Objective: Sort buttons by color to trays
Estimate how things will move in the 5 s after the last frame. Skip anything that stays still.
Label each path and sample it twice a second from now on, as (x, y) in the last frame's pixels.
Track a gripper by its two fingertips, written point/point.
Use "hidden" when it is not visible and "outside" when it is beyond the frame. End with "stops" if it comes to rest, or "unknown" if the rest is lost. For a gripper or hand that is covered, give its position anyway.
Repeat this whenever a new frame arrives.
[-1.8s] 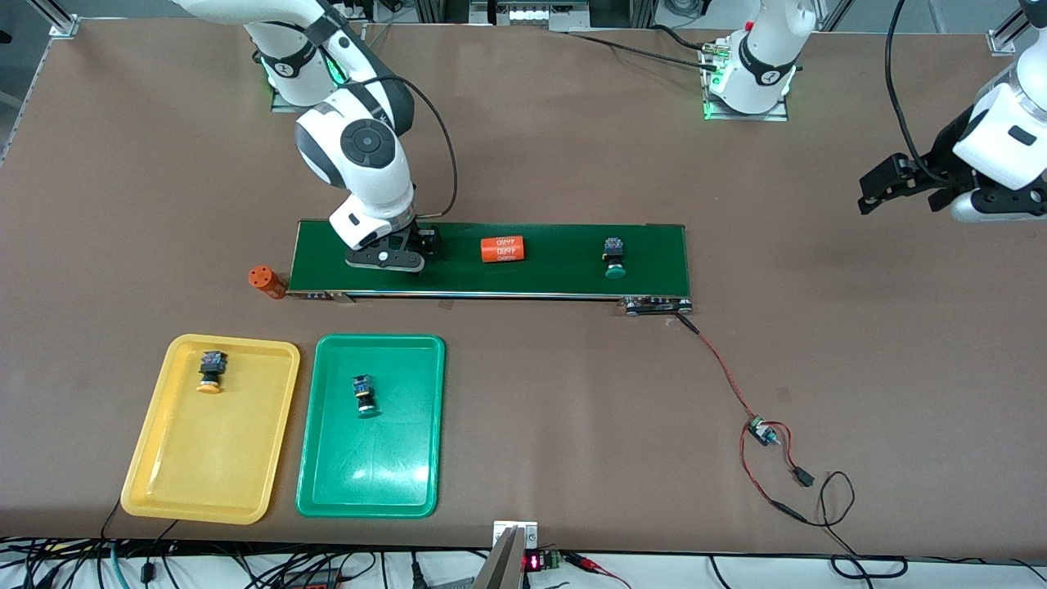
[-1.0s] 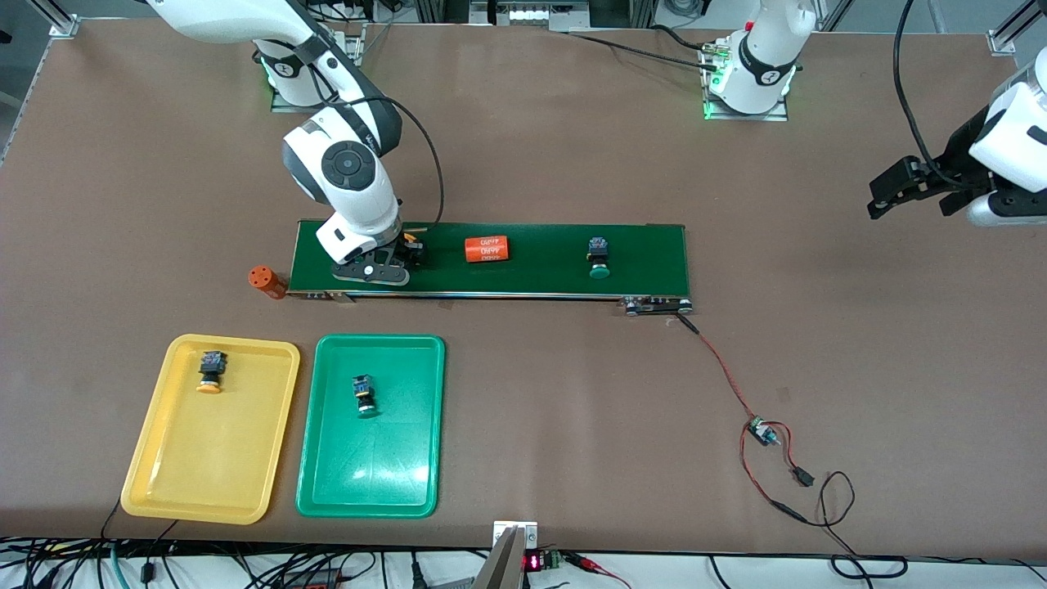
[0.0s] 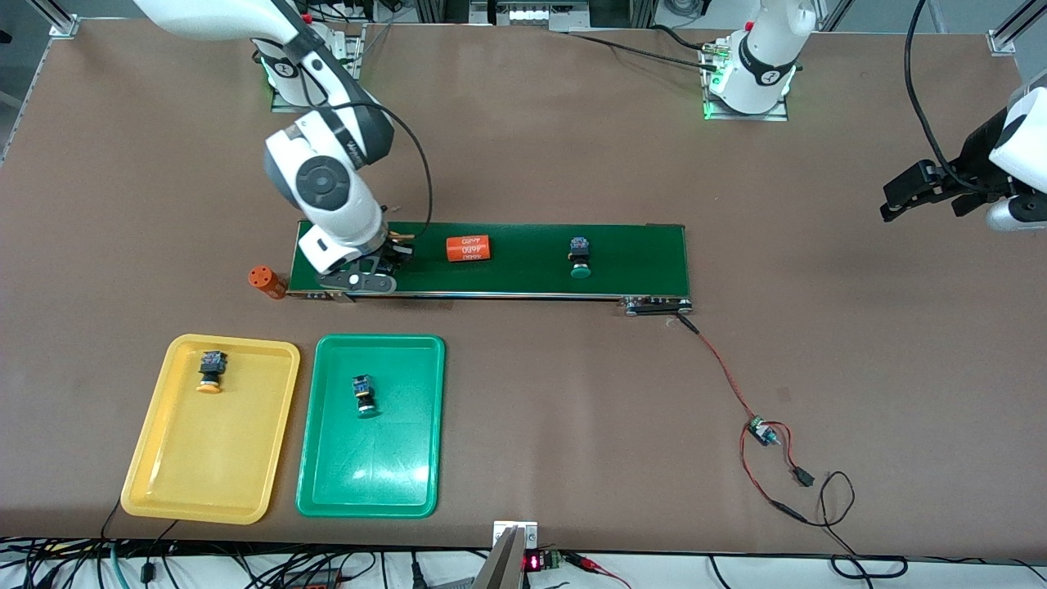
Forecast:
yellow push button: (394, 250) (333, 265) (271, 304) (230, 335) (226, 354) (228, 370) (236, 382) stops
green push button: (579, 257) (570, 257) (559, 257) (547, 257) (537, 257) (527, 257) (517, 257) (507, 257) (497, 257) (487, 257) (478, 257)
orange cylinder with white print: (468, 249) (457, 249) (447, 249) (436, 249) (426, 248) (416, 247) (406, 247) (396, 247) (386, 247) (377, 247) (368, 247)
robot's left gripper: (885, 216)/(951, 211) (885, 221)/(950, 216) (888, 236)/(953, 231) (901, 239)/(965, 232) (907, 242)/(971, 234) (905, 242)/(969, 235) (905, 242)/(968, 235) (913, 242)/(976, 233) (909, 242)/(970, 234) (908, 244)/(967, 236) (918, 250)/(974, 239)
robot's right gripper: (374, 263)/(394, 265) (317, 284)/(339, 285) (263, 318)/(285, 318) (220, 348)/(242, 348) (209, 373)/(230, 371) (212, 384)/(233, 382) (221, 395)/(241, 394) (207, 396)/(248, 394) (231, 347)/(278, 347) (298, 256)/(347, 258) (352, 222)/(401, 223)

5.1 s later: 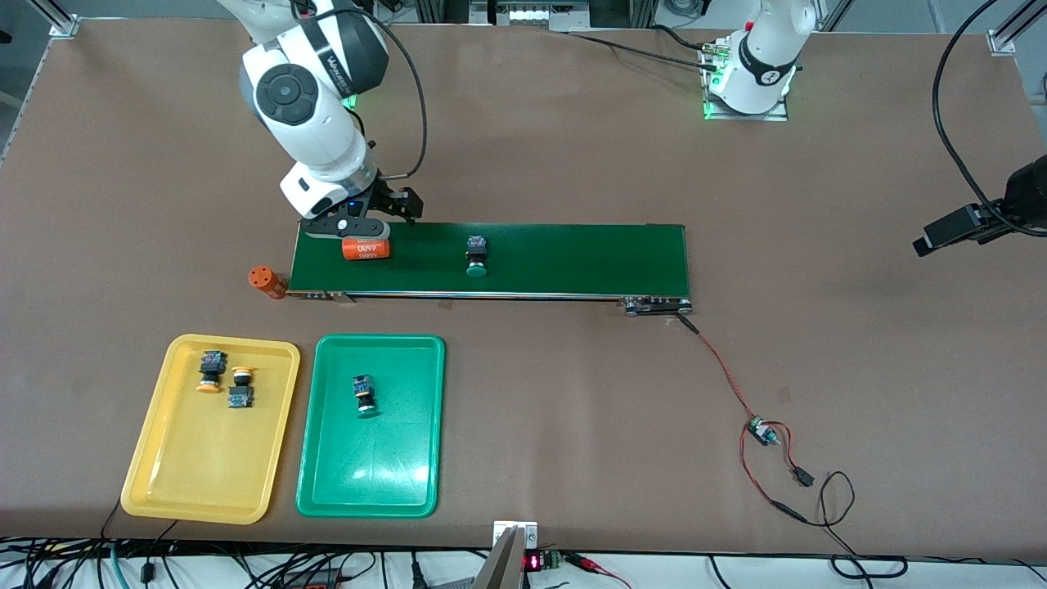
green push button: (476, 257) (467, 257) (457, 257) (447, 257) (438, 257) (429, 257) (421, 257) (411, 257) (404, 267) (397, 277) (375, 313)
orange cylinder with white print: (365, 247) (355, 247) (346, 246) (337, 245) (327, 245) (317, 245) (309, 245) (300, 244) (277, 252) (252, 261) (242, 265)
robot's left gripper: (918, 250)/(973, 239) (918, 249)/(973, 239) (918, 249)/(973, 239) (900, 242)/(957, 234) (887, 236)/(949, 230) (890, 227)/(954, 222) (883, 226)/(947, 222) (878, 226)/(942, 222) (868, 221)/(937, 219) stops
robot's right gripper: (361, 220)/(409, 222) (391, 217)/(437, 219) (399, 221)/(444, 221) (401, 224)/(445, 226) (403, 230)/(447, 231) (393, 246)/(436, 248) (394, 248)/(436, 251) (399, 250)/(433, 251) (405, 253)/(424, 254) (397, 265)/(417, 266) (374, 301)/(397, 301)

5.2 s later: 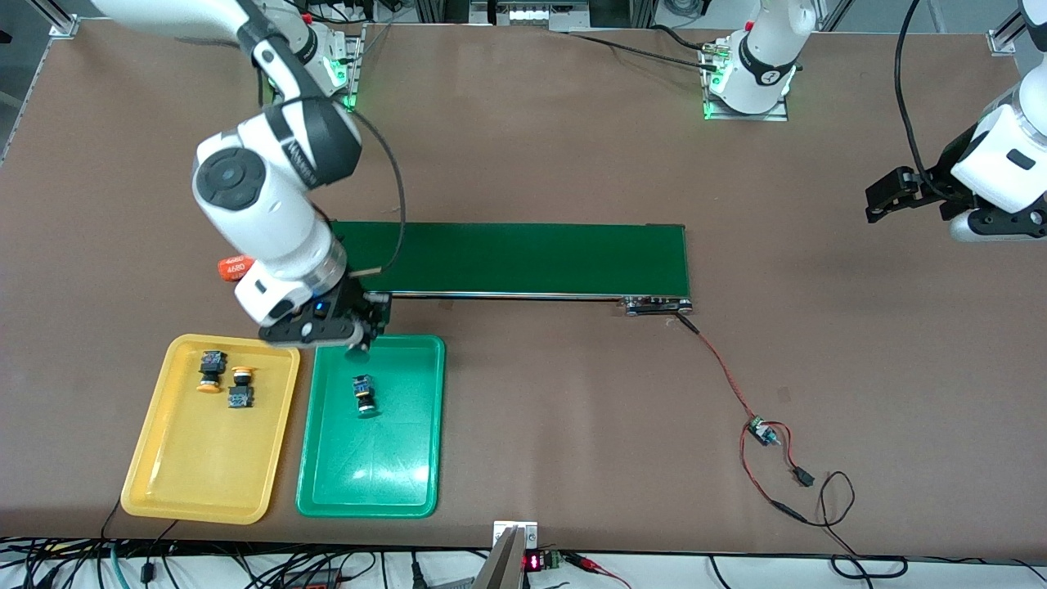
green push button: (360, 337) (390, 401) (394, 420) (407, 431) (406, 445) stops
robot's right gripper: (355, 334)/(378, 333) (387, 395)/(409, 392) (387, 420)/(407, 415) (384, 421)/(416, 413) (388, 420)/(427, 411) (365, 407)/(413, 396) (303, 347)/(357, 342) (211, 277)/(272, 279) (142, 209)/(207, 216) (129, 196)/(191, 203) (127, 198)/(189, 205)

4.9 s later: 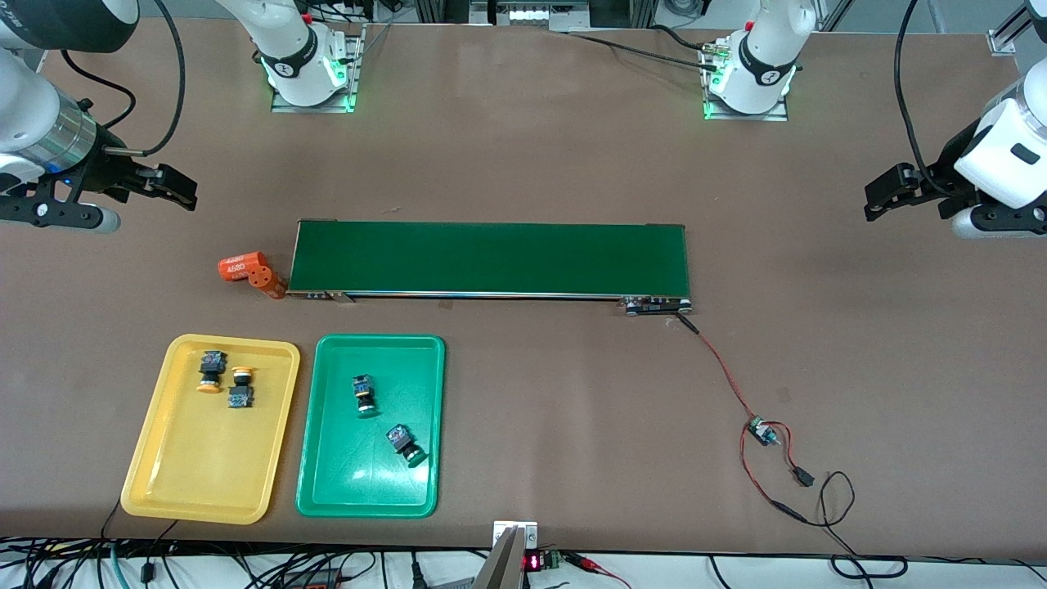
robot's right gripper: (128, 198)/(190, 205) (94, 199)/(155, 206) (86, 199)/(148, 205) (100, 202)/(163, 203) (107, 207)/(171, 206) (109, 201)/(173, 199) (93, 199)/(156, 200) (109, 201)/(172, 199) (122, 202)/(186, 198) (135, 207)/(196, 203) (137, 210)/(198, 208)

